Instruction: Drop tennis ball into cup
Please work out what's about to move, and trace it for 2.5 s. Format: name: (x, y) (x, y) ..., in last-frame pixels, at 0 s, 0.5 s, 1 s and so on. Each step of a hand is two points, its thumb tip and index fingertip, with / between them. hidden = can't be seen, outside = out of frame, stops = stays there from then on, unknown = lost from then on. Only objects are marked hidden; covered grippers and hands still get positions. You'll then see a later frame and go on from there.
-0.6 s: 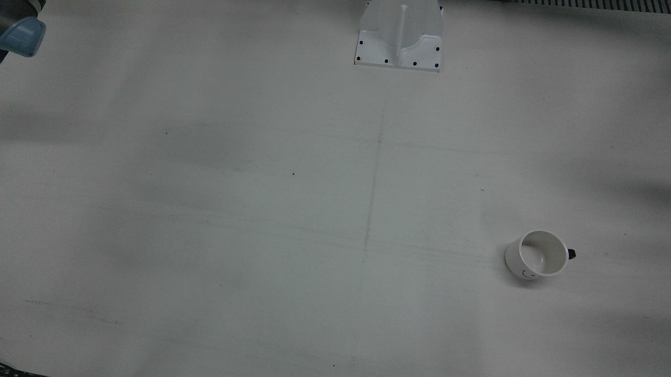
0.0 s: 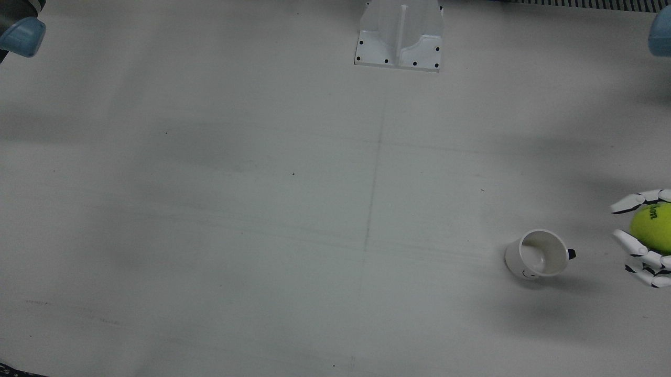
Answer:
yellow tennis ball: (659, 227) (613, 221) (599, 222) (578, 233) (554, 246) (537, 256)
robot hand: (611, 209)/(614, 231) (570, 202)/(567, 226) (558, 203)/(553, 230) (567, 202)/(574, 263) (577, 202)/(597, 299) (584, 201)/(614, 325)

